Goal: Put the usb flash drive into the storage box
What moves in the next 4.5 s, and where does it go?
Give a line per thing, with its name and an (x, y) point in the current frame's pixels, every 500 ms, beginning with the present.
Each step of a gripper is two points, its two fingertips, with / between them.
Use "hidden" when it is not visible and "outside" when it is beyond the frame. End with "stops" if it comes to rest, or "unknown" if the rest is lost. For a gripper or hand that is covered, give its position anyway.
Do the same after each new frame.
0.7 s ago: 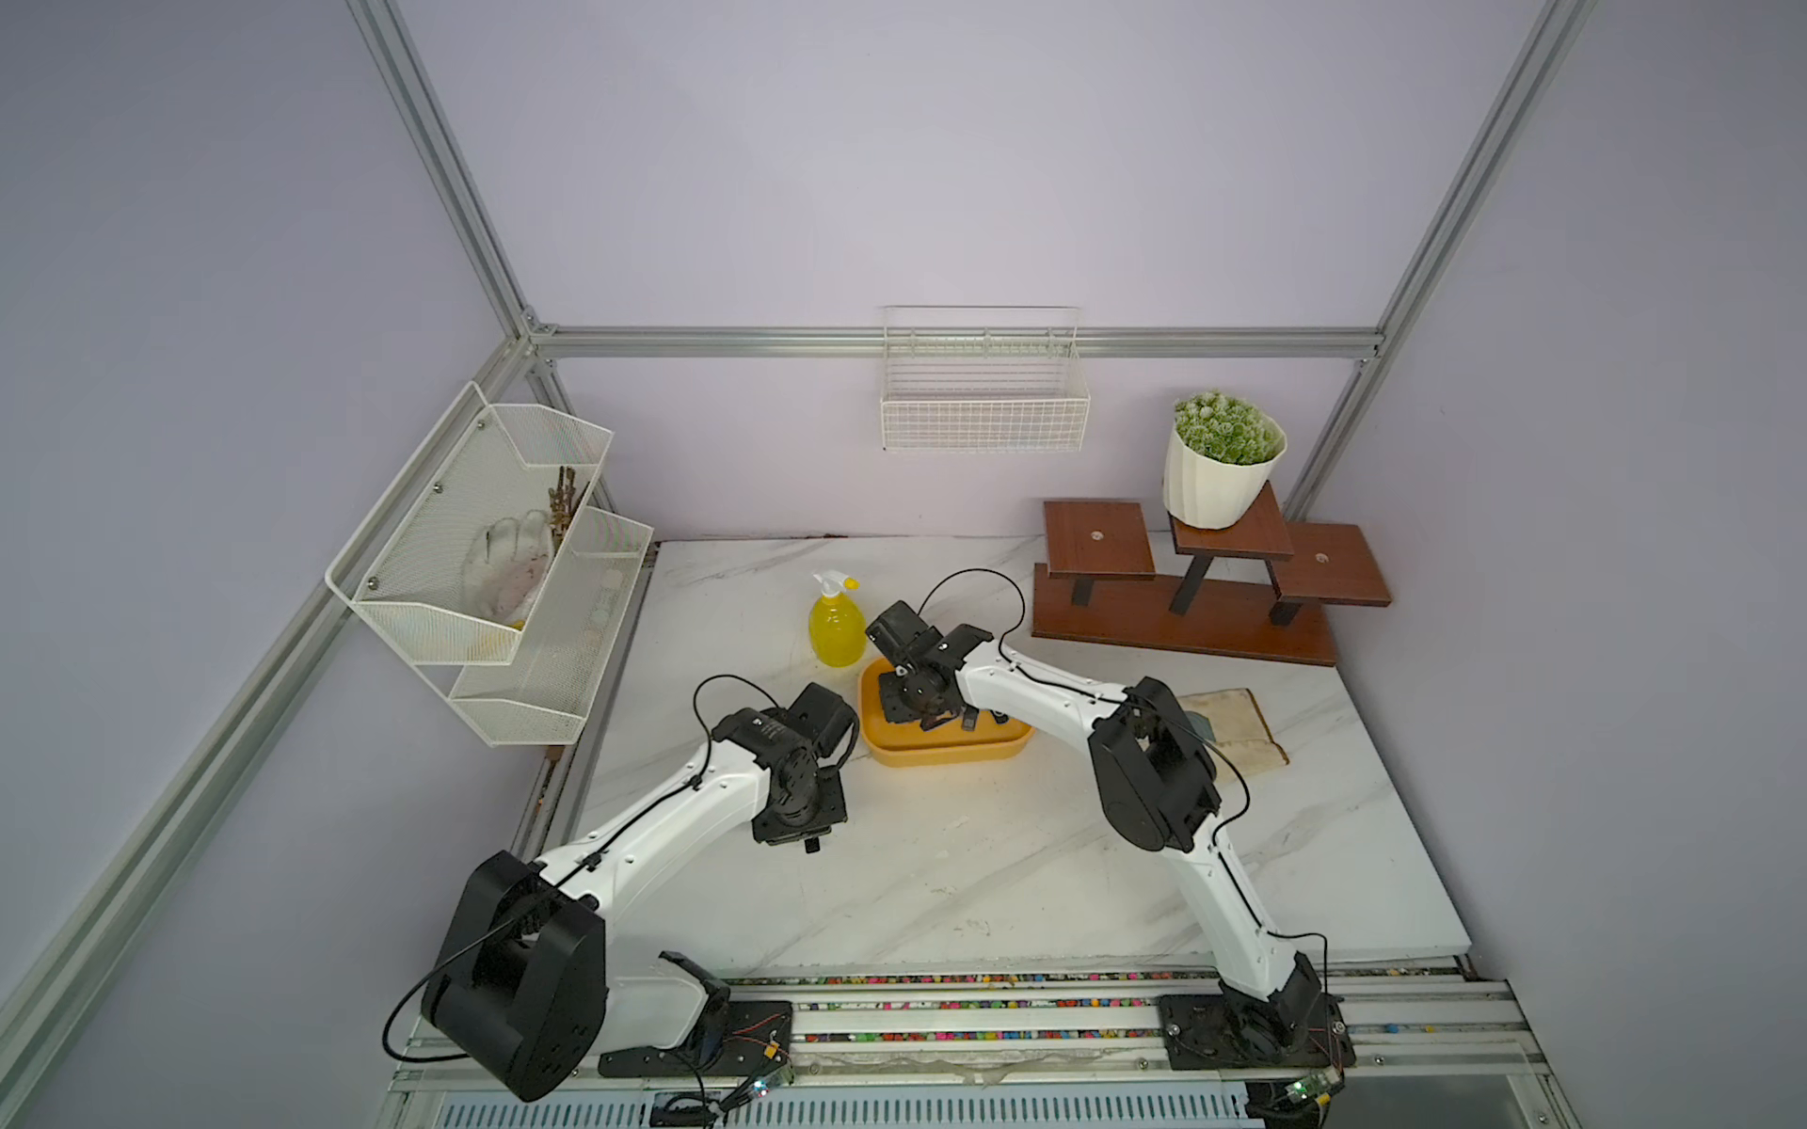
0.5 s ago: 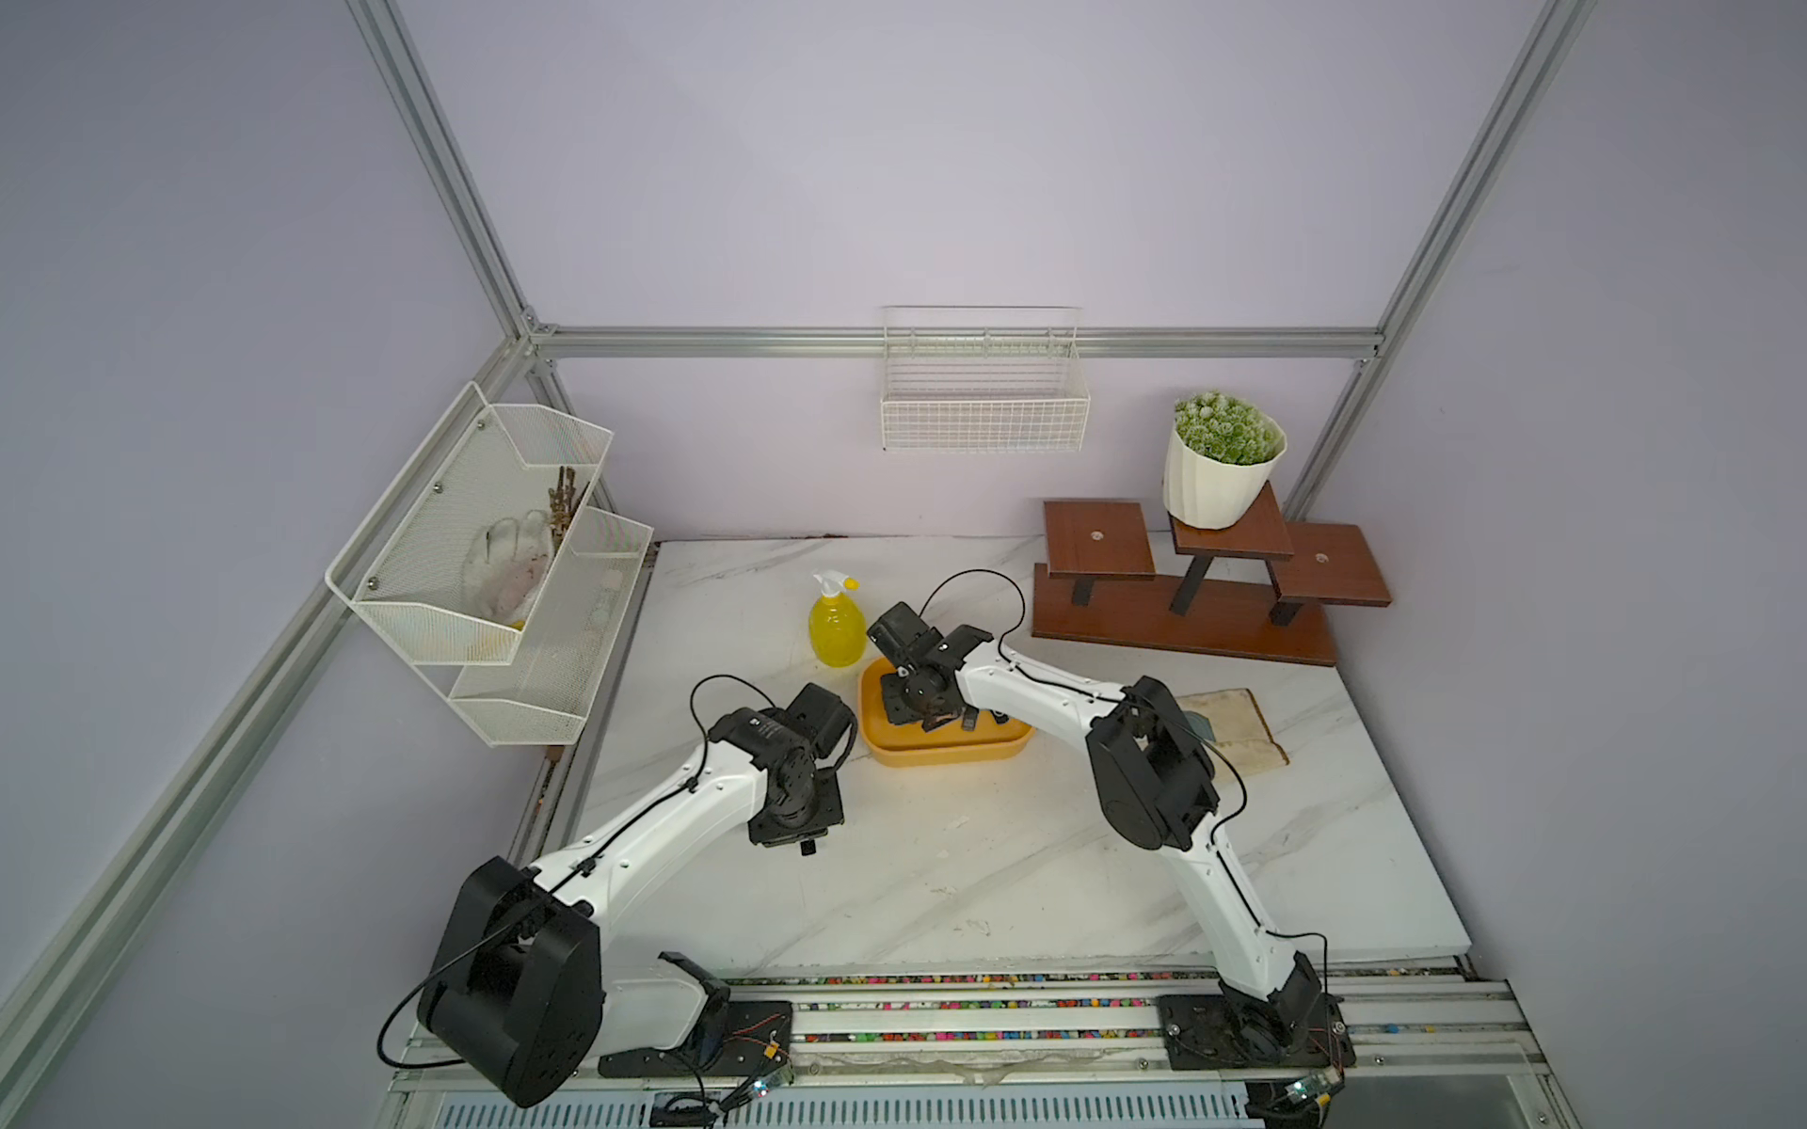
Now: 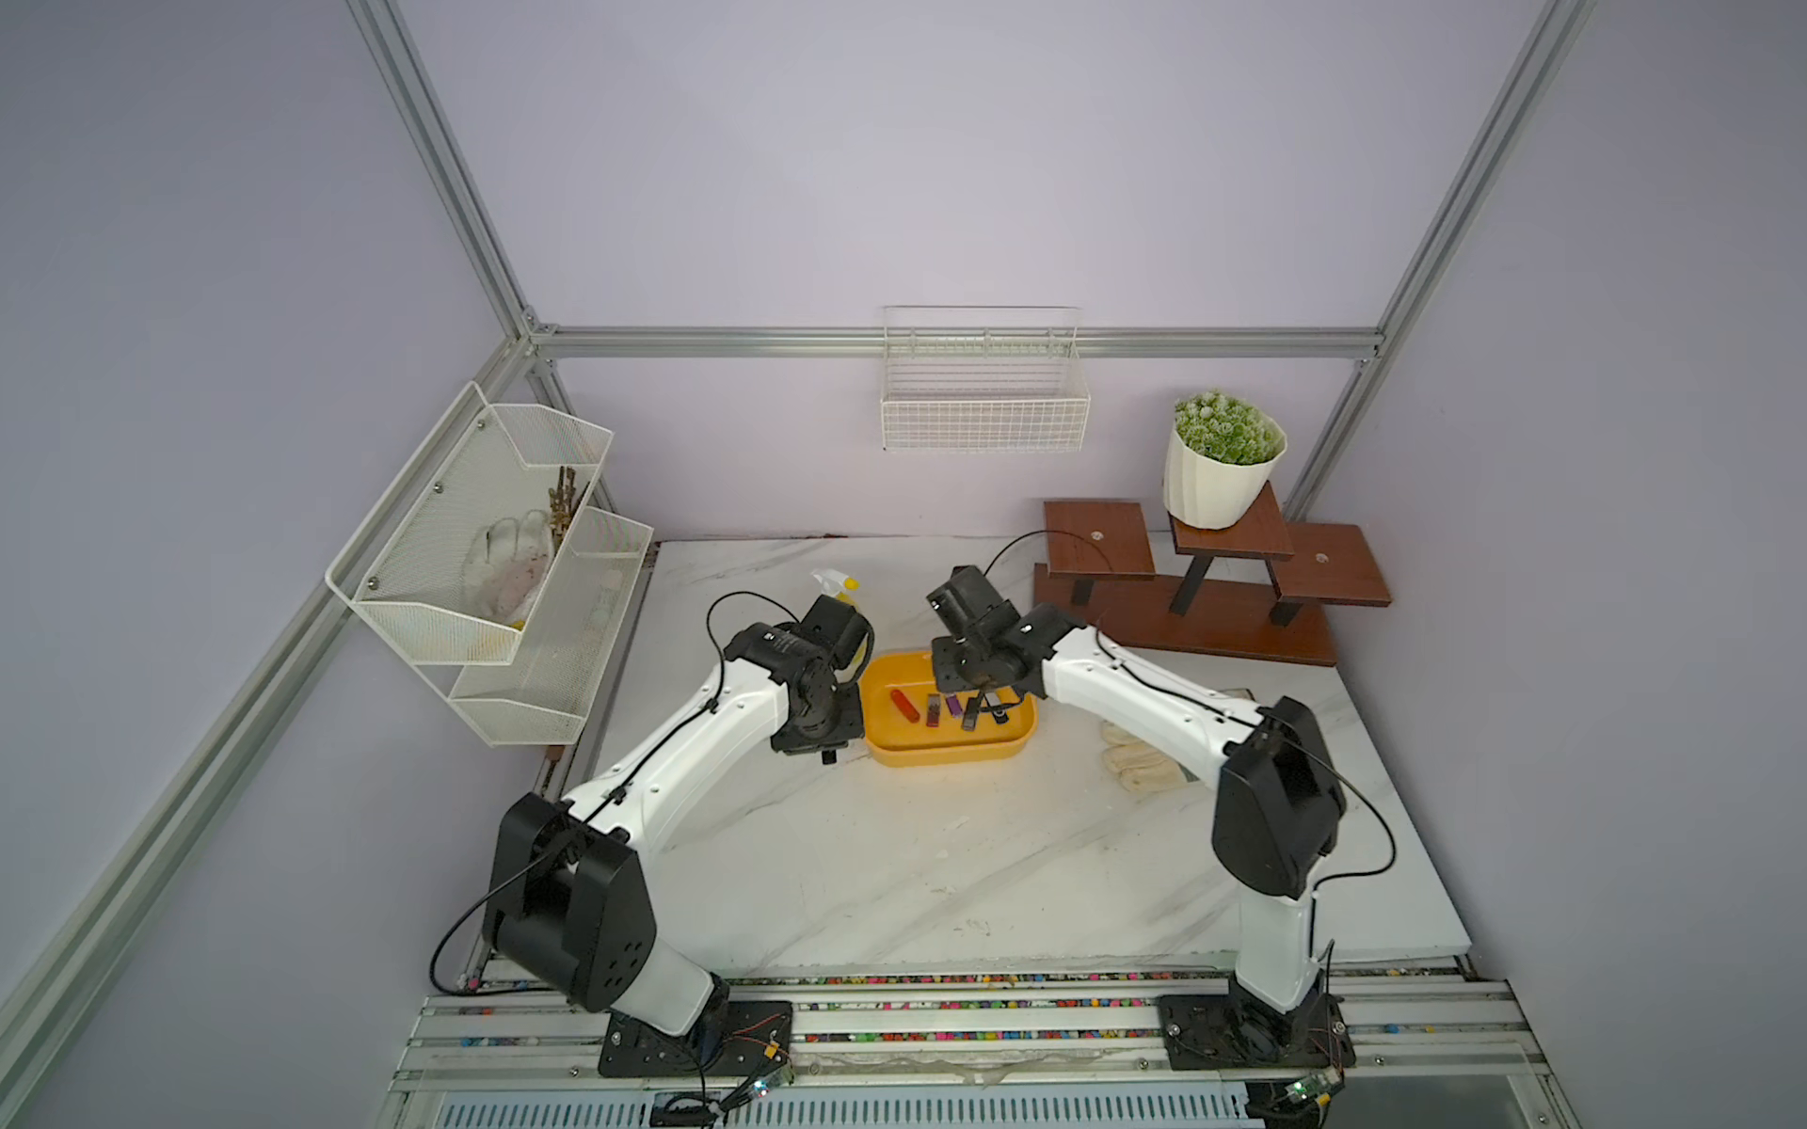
black usb flash drive: (827, 751) (872, 722) (895, 721) stops
robot's left gripper: (825, 740)/(836, 738) (877, 705)/(887, 704) (893, 713)/(903, 713) (892, 726)/(901, 726) (883, 724)/(908, 724) (823, 595)/(877, 591) (641, 757)/(717, 735) (676, 717)/(746, 706) stops
robot's right gripper: (942, 666)/(969, 663) (1053, 643)/(1085, 646) (1072, 646)/(1104, 649) (1077, 650)/(1110, 654) (1079, 651)/(1112, 655) (1087, 644)/(1144, 652) (1120, 668)/(1197, 684) (1184, 709)/(1263, 731) (1170, 695)/(1245, 712) (1165, 672)/(1238, 687)

